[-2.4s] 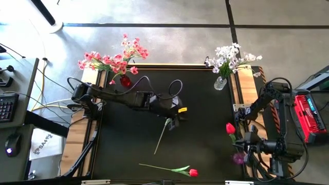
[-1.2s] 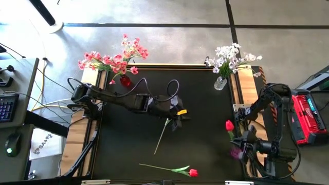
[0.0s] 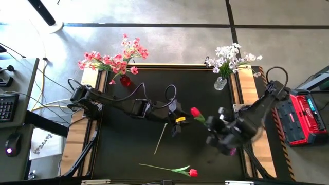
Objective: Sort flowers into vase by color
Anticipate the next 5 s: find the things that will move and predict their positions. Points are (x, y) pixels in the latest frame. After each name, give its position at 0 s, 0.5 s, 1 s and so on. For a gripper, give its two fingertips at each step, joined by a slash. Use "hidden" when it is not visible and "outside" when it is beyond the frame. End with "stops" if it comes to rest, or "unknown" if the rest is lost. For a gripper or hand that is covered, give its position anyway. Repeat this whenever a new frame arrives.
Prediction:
red tulip: (207, 124) (186, 116) (187, 115) (190, 115) stops
purple glass vase: (229, 149) (227, 147) (227, 147) (227, 147) (227, 147) (218, 147) (207, 142) (200, 135) (200, 133) stops
left gripper: (192, 120)/(190, 123) (170, 121)/(166, 126) (169, 122)/(164, 126) (169, 121)/(164, 125) (169, 120)/(164, 124) (169, 120)/(164, 124) (170, 119)/(165, 123) (170, 117)/(166, 122) (171, 116)/(167, 120) (176, 116)/(172, 120) (184, 116)/(179, 121)
right gripper: (206, 123)/(205, 125) (188, 121)/(186, 123) (197, 109)/(188, 135) (217, 138)/(212, 145) (219, 138)/(215, 143) (212, 139)/(208, 143) (203, 135)/(200, 141) (199, 130)/(198, 137) (203, 131)/(201, 138) (206, 129)/(203, 137) (207, 125)/(205, 134)

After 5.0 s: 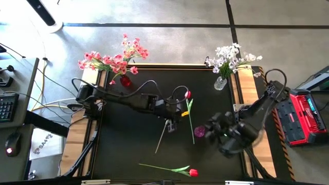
red tulip: (190, 115) (190, 115) (190, 115) (191, 112) (194, 106) (198, 101) (210, 97) (211, 98) (206, 103) (204, 106) (204, 108)
left gripper: (184, 116)/(179, 121) (177, 119)/(172, 123) (171, 122)/(165, 125) (169, 122)/(163, 126) (169, 121)/(163, 124) (170, 119)/(164, 122) (171, 117)/(165, 121) (172, 117)/(166, 120) (172, 117)/(166, 120) (174, 117)/(168, 121) (178, 118)/(172, 123)
right gripper: (207, 125)/(205, 134) (199, 115)/(197, 121) (190, 105)/(189, 108) (188, 99)/(187, 101) (190, 95)/(189, 97) (193, 92)/(193, 94) (207, 89)/(207, 91) (209, 92)/(209, 94) (202, 97)/(202, 99) (201, 100)/(201, 102) (201, 103)/(201, 105)

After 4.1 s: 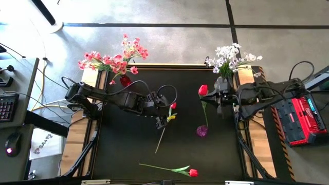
red tulip: (205, 104) (204, 106) (204, 108) (205, 110) (207, 113) (208, 115) (208, 117) (208, 119) (211, 119) (212, 116) (211, 114)
red tulip: (166, 125) (166, 125) (166, 125) (166, 125) (166, 125) (166, 125) (169, 123) (172, 118) (175, 106) (181, 103) (187, 96)
left gripper: (172, 117)/(166, 120) (175, 117)/(169, 122) (178, 118)/(173, 123) (181, 117)/(176, 123) (181, 118)/(176, 123) (180, 120)/(177, 124) (180, 119)/(178, 122) (181, 115)/(179, 118) (184, 104)/(182, 107) (191, 95)/(190, 97) (194, 85)/(194, 87)
right gripper: (200, 98)/(200, 100) (201, 101)/(201, 103) (201, 104)/(201, 106) (203, 106)/(203, 108) (208, 110)/(208, 112) (209, 111)/(209, 113) (209, 112)/(210, 115) (211, 113)/(211, 118) (214, 111)/(214, 121) (213, 115)/(212, 124) (204, 109)/(204, 117)

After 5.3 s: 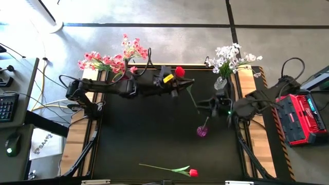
red tulip: (189, 90) (189, 94) (190, 96) (194, 97) (203, 107) (205, 116) (205, 117) (204, 118) stops
left gripper: (194, 80)/(194, 82) (195, 83)/(195, 85) (195, 86)/(195, 89) (192, 89)/(192, 93) (188, 92)/(188, 96) (187, 93)/(188, 97) (186, 93)/(187, 97) (177, 103)/(176, 108) (162, 129)/(159, 133) (159, 151)/(155, 155) (159, 163)/(156, 168)
right gripper: (196, 102)/(196, 108) (193, 96)/(193, 103) (190, 92)/(190, 99) (192, 97)/(192, 100) (200, 107)/(200, 109) (203, 114)/(203, 116) (203, 114)/(202, 117) (205, 110)/(204, 117) (209, 102)/(207, 110) (207, 100)/(204, 108) (201, 110)/(198, 116)

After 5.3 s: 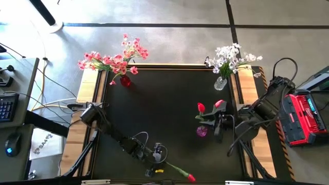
red tulip: (172, 166) (170, 168) (170, 170) (170, 170) (170, 170) (170, 170) (170, 170) (170, 169) (172, 158) (178, 144) (175, 146)
left gripper: (161, 160)/(159, 163) (164, 161)/(161, 164) (167, 160)/(162, 165) (164, 162)/(160, 167) (165, 163)/(162, 168) (165, 163)/(162, 168) (164, 163)/(161, 166) (162, 162)/(160, 165) (166, 155)/(165, 157) (170, 141)/(169, 143) (168, 141)/(167, 143)
right gripper: (201, 116)/(199, 122) (202, 116)/(200, 122) (203, 119)/(201, 126) (203, 119)/(201, 126) (203, 118)/(201, 125) (202, 115)/(200, 122) (200, 115)/(199, 122) (198, 116)/(197, 122) (201, 121)/(199, 128) (205, 126)/(205, 134) (205, 124)/(205, 132)

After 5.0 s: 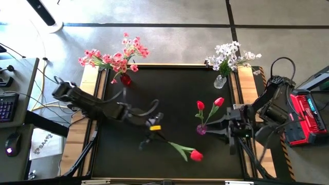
red tulip: (212, 113) (212, 113) (212, 113) (212, 113) (212, 113) (212, 115) (211, 118) (210, 118) (208, 116) (206, 118) (201, 120)
red tulip: (201, 115) (201, 115) (201, 115) (201, 114) (201, 114) (200, 126) (199, 138) (208, 139) (214, 129) stops
red tulip: (175, 146) (171, 121) (177, 96) (185, 101) (187, 109) (195, 113) (203, 117) (207, 118) (205, 113) (203, 113) (202, 113)
left gripper: (168, 141)/(167, 143) (163, 119)/(162, 121) (171, 99)/(170, 101) (177, 103)/(177, 105) (181, 108)/(181, 110) (184, 113)/(184, 118) (186, 118)/(187, 125) (188, 121)/(189, 128) (188, 119)/(189, 127) (189, 119)/(190, 127) (193, 122)/(193, 130)
right gripper: (205, 124)/(205, 132) (204, 115)/(204, 124) (190, 100)/(189, 109) (179, 96)/(178, 105) (184, 106)/(184, 109) (193, 110)/(192, 112) (202, 113)/(201, 115) (207, 114)/(206, 117) (208, 112)/(206, 115) (209, 109)/(205, 115) (210, 103)/(207, 112)

